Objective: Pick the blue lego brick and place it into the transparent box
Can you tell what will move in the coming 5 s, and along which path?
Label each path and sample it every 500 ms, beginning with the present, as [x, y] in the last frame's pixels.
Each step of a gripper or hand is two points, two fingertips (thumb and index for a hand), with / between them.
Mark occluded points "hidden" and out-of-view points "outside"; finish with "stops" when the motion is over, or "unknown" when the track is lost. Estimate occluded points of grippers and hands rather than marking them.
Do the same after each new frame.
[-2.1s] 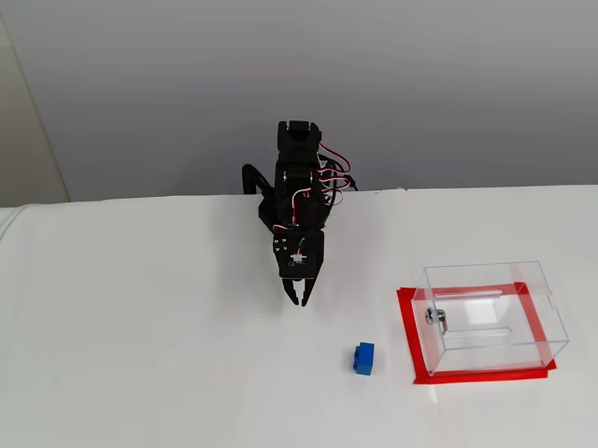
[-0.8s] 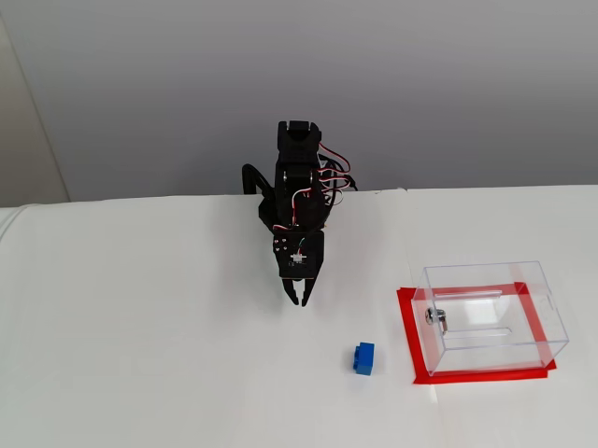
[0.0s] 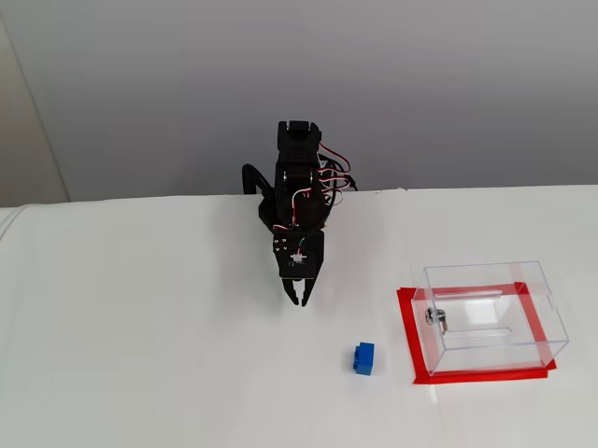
gripper: [301, 303]/[300, 303] [301, 303]/[300, 303] [301, 303]/[300, 303] [301, 303]/[300, 303] [301, 303]/[300, 303] [301, 303]/[300, 303] [301, 303]/[300, 303] [301, 303]/[300, 303] [324, 301]/[323, 301] [337, 296]/[336, 296] [348, 287]/[348, 288]

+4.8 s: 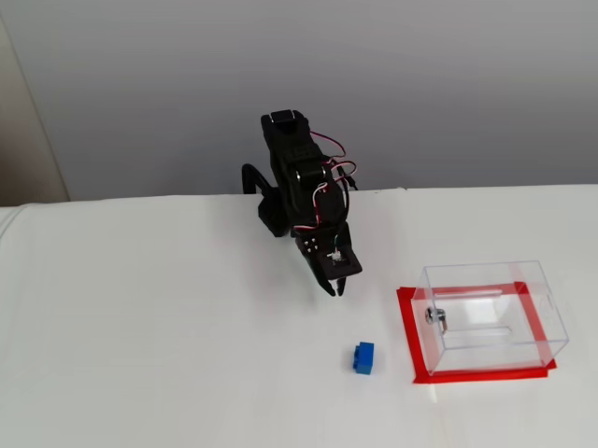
gripper: [338, 293]/[337, 293] [358, 285]/[358, 286] [370, 291]/[369, 291] [377, 307]/[376, 307] [367, 324]/[357, 324] [363, 338]/[343, 336] [372, 349]/[352, 347] [370, 351]/[346, 348] [372, 358]/[347, 355] [373, 363]/[350, 360] [374, 363]/[364, 361]

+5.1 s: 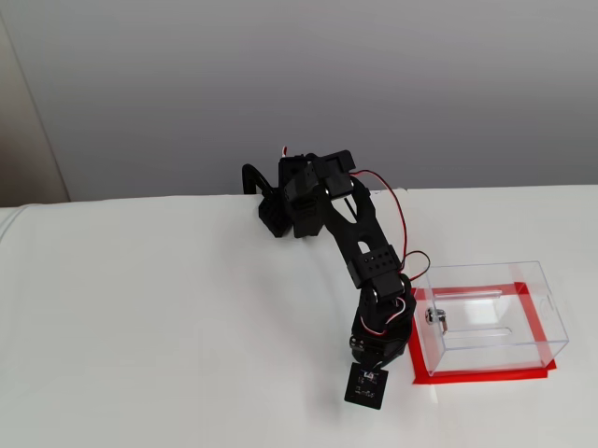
blue lego brick: hidden hidden hidden hidden [422, 293] [445, 291] [484, 289] [498, 292] [493, 300] [467, 344] [467, 344]
gripper: [374, 363]/[365, 362] [375, 362]/[367, 361] [388, 359]/[378, 358] [398, 339]/[387, 340] [405, 309]/[395, 311] [468, 282]/[460, 287] [504, 283]/[497, 289] [500, 294]/[494, 300] [503, 292]/[492, 302] [503, 292]/[484, 311] [503, 291]/[487, 307]

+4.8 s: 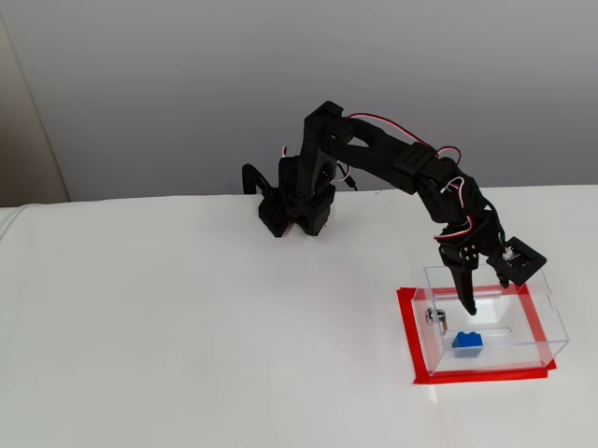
gripper: [503, 292]/[484, 311] [493, 285]/[492, 287] [445, 278]/[445, 279] [374, 278]/[373, 278] [330, 283]/[329, 283] [315, 298]/[315, 298] [308, 305]/[308, 305] stops

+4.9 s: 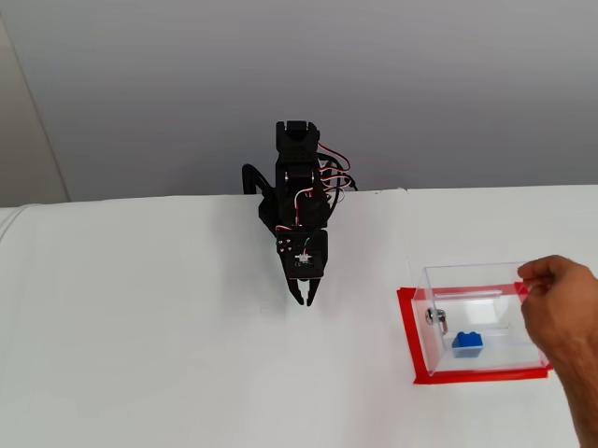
blue lego brick: [467, 344] [466, 345] [434, 331] [393, 314] [251, 360] [163, 376] [123, 393] [111, 403] stops
human hand on the right: [531, 291]/[520, 273] [472, 338]/[472, 324] [421, 340]/[439, 326] [373, 331]/[409, 315] [242, 379]/[250, 349] [165, 395]/[155, 361] [127, 411]/[115, 378] [117, 424]/[109, 391] [124, 437]/[102, 409] outside outside

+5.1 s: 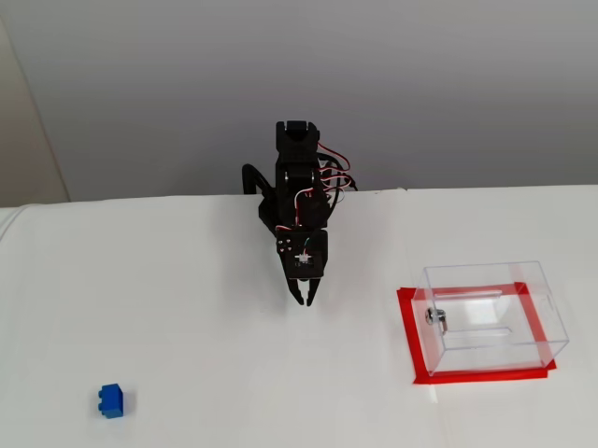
blue lego brick: [111, 401] [111, 401] [111, 401] [111, 401] [111, 401] [111, 401] [111, 401] [111, 401] [111, 401] [108, 411] [115, 419]
human hand on the left: outside outside outside outside outside outside outside [31, 437]/[88, 402] [47, 433]/[100, 373] [74, 434]/[127, 364] [99, 436]/[136, 412]

